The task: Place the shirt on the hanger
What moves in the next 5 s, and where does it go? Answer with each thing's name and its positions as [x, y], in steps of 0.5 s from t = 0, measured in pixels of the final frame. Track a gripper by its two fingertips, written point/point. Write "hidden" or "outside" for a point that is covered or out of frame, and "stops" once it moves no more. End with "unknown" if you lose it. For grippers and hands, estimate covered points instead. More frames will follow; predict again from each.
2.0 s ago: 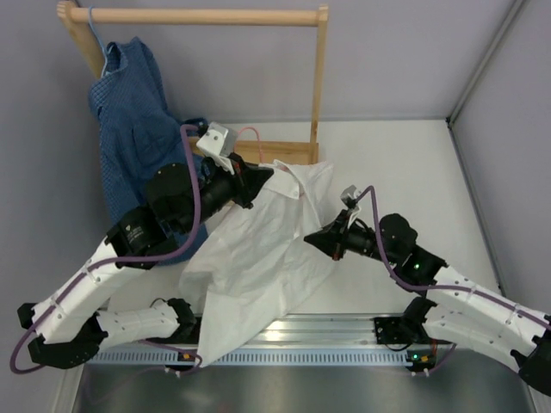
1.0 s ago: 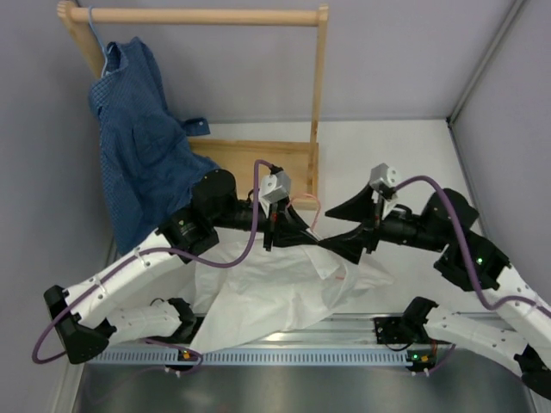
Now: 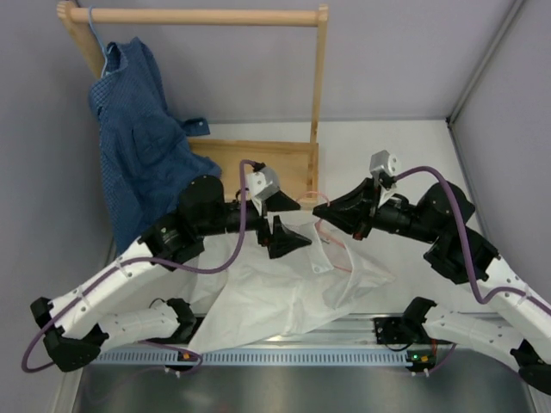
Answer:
white shirt: [281, 284] [294, 274] [302, 272] [305, 266] [303, 264] [303, 266] [303, 283] [303, 287] [303, 287] [300, 288] [295, 290]
pink wire hanger: [325, 242] [350, 227] [361, 226] [367, 221] [353, 214] [352, 211] [348, 234] [348, 246] [348, 248] [343, 252] [333, 260]
robot's left gripper: [300, 206]/[311, 239] [208, 208]/[238, 217] [228, 218]/[228, 218] [214, 210]/[214, 210] [219, 206]/[219, 206] [194, 201]/[226, 201] [293, 205]/[303, 237] [312, 226]/[313, 258] [322, 237]/[323, 251] [319, 252]/[319, 253] [306, 259]/[306, 260]
robot's right gripper: [313, 209]/[314, 209] [345, 195]/[345, 194] [360, 196]/[360, 195] [380, 192]/[381, 191] [353, 184]/[354, 184] [355, 179]/[355, 179] [345, 209]/[345, 208] [347, 222]/[347, 221] [346, 223]/[347, 222] [351, 234]/[362, 212] [383, 288]/[389, 257]

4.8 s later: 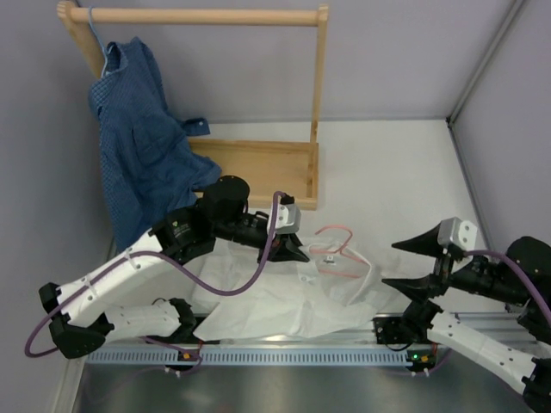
white shirt: [294, 290] [297, 290] [301, 287] [305, 275] [298, 225] [294, 136] [300, 154] [293, 163] [288, 162] [289, 170] [289, 169]
pink wire hanger: [334, 260] [332, 260] [334, 249] [336, 227] [331, 165] [331, 72] [310, 85] [288, 83] [281, 67] [277, 76] [274, 79]
robot's left gripper: [309, 257]/[309, 259] [305, 258]/[305, 259] [303, 256]/[302, 257] [287, 202]/[297, 229] [200, 178]/[229, 203] [195, 225]/[224, 240] [187, 224]/[218, 234] [183, 221]/[215, 227] [182, 222]/[213, 229] [182, 222]/[214, 229] [166, 220]/[200, 216]
robot's right gripper: [381, 277]/[390, 245] [363, 282]/[364, 270] [354, 275]/[354, 271] [365, 246]/[365, 245] [358, 205]/[358, 204] [352, 73]/[353, 73] [318, 139]/[319, 138] [291, 114]/[293, 114] [279, 98]/[281, 98] [257, 105]/[294, 101] [319, 152]/[361, 142]

